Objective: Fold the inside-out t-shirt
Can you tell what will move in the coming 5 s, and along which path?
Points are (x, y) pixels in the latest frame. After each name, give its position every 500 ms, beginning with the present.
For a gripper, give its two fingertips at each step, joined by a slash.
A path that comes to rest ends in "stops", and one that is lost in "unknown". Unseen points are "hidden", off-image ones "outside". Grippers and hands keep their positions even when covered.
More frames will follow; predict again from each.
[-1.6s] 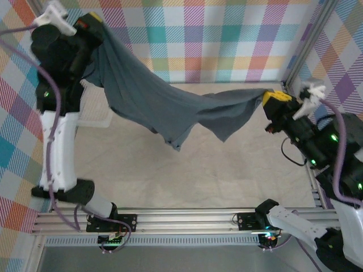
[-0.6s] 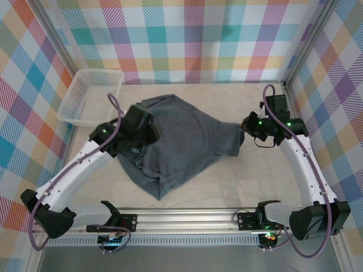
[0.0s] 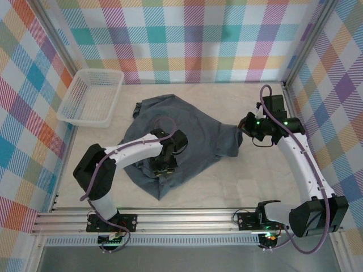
dark grey t-shirt: (176, 143) (184, 134) (193, 126) (218, 151) (227, 162) (227, 163) (226, 162) (226, 162) (198, 106) (179, 61) (185, 72)
robot's left gripper: (160, 173)/(166, 172) (151, 180)/(154, 179) (134, 134)/(134, 134) (142, 109)/(142, 109) (130, 147)/(136, 145) (138, 148)/(147, 146) (140, 153)/(145, 153) (140, 156)/(143, 156) (126, 85)/(126, 85) (23, 12)/(23, 12) (37, 16)/(37, 16)
robot's right gripper: (240, 127)/(240, 127) (241, 126)/(241, 126) (280, 97)/(281, 97) (302, 83)/(302, 83) (265, 129)/(265, 129) (255, 125)/(255, 125) (254, 125)/(254, 125) (254, 121)/(254, 121) (274, 70)/(274, 70) (359, 7)/(359, 7) outside

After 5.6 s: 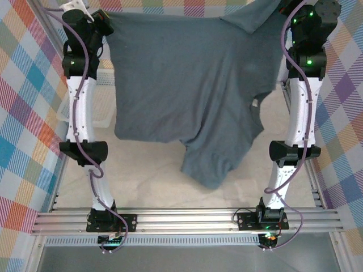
dark grey t-shirt: (197, 86) (198, 98) (199, 110) (200, 121) (199, 132) (198, 140) (198, 138) stops
robot's left gripper: (99, 11)/(99, 11) (89, 3)/(89, 3) (138, 133)/(138, 133) (123, 139)/(124, 139) (126, 127)/(137, 122) (147, 117)/(147, 117) (141, 101)/(141, 101) (145, 101)/(150, 97) (129, 117)/(136, 113) (121, 151)/(130, 145) (114, 169)/(124, 161)
robot's right gripper: outside outside (256, 138)/(256, 138) (277, 157)/(277, 159) (271, 109)/(278, 118) (238, 116)/(238, 116) (241, 118)/(241, 118) (246, 114)/(249, 117) (258, 161)/(263, 166) (254, 173)/(257, 176) (259, 160)/(259, 160)

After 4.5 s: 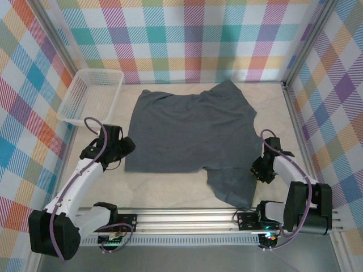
dark grey t-shirt: (200, 137) (200, 137) (200, 136) (200, 136) (200, 138) (201, 135) (201, 129) (201, 127) (201, 127) (200, 127) (199, 126)
robot's left gripper: (121, 151)/(130, 145) (114, 168)/(124, 160) (124, 177)/(131, 170) (125, 171)/(128, 168) (123, 169)/(123, 169) (121, 151)/(121, 151) (126, 141)/(126, 141) (126, 145)/(131, 141) (132, 134)/(139, 130) (138, 140)/(147, 136) (140, 141)/(149, 137)
robot's right gripper: (253, 172)/(257, 176) (259, 160)/(259, 160) (258, 162)/(258, 162) (261, 164)/(261, 164) (263, 175)/(263, 175) (265, 163)/(265, 163) (263, 143)/(263, 143) (255, 139)/(259, 143) (259, 158)/(266, 165) (254, 164)/(254, 164) (235, 116)/(235, 116)

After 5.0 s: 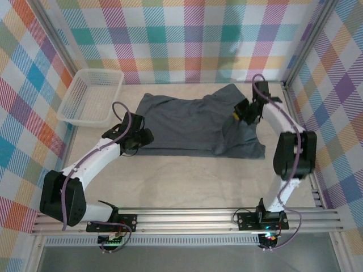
dark grey t-shirt: (199, 126) (197, 133) (196, 139) (195, 145) (195, 150) (194, 154) (194, 157) (193, 157) (193, 156) (193, 161) (194, 167)
robot's left gripper: (140, 141)/(149, 137) (142, 138)/(142, 138) (142, 137)/(142, 137) (133, 177)/(133, 177) (129, 133)/(139, 129) (125, 129)/(137, 125) (129, 129)/(138, 125) (129, 127)/(129, 127) (127, 126)/(127, 126) (122, 148)/(122, 148) (115, 158)/(115, 158)
robot's right gripper: (236, 115)/(236, 115) (246, 137)/(246, 138) (248, 145)/(248, 145) (248, 172)/(248, 173) (237, 108)/(244, 110) (234, 116)/(234, 116) (238, 115)/(238, 115) (242, 116)/(242, 116) (245, 115)/(245, 115) (250, 135)/(250, 135) (255, 145)/(256, 145)

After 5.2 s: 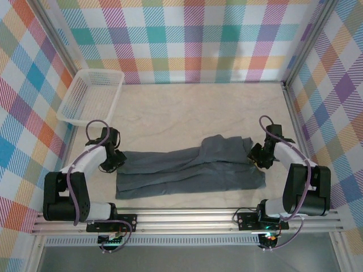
robot's left gripper: (115, 167)/(118, 165) (119, 149)/(129, 142) (129, 145)/(140, 139) (131, 146)/(143, 140) (144, 147)/(157, 142) (143, 149)/(157, 144) stops
robot's right gripper: (250, 158)/(255, 162) (241, 127)/(250, 132) (233, 132)/(233, 132) (238, 147)/(241, 149) (220, 131)/(230, 133) (219, 137)/(219, 137) (224, 136)/(224, 136) (214, 135)/(222, 135) (226, 142)/(226, 142) (227, 161)/(236, 163) (227, 161)/(228, 161)

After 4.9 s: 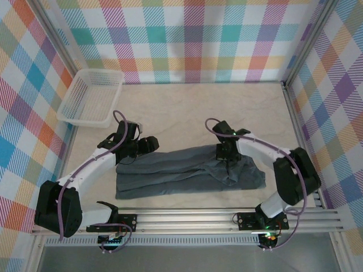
dark grey t-shirt: (192, 171) (192, 171) (191, 165) (190, 154) (184, 153) (176, 154) (173, 153) (173, 153) (173, 153) (173, 143) (173, 123)
robot's left gripper: (144, 149)/(156, 145) (147, 155)/(149, 154) (146, 159)/(146, 159) (172, 110)/(172, 110) (178, 104)/(182, 102) (149, 129)/(158, 124) (144, 179)/(154, 173) (149, 194)/(156, 189) (155, 189)/(155, 189) (152, 176)/(152, 176) (147, 110)/(148, 109)
robot's right gripper: (225, 157)/(226, 157) (231, 176)/(239, 178) (235, 157)/(235, 157) (222, 165)/(222, 165) (180, 167)/(182, 167) (201, 183)/(210, 185) (195, 187)/(195, 187) (195, 182)/(195, 182) (196, 181)/(196, 181) (199, 167)/(199, 167) (192, 101)/(193, 102)

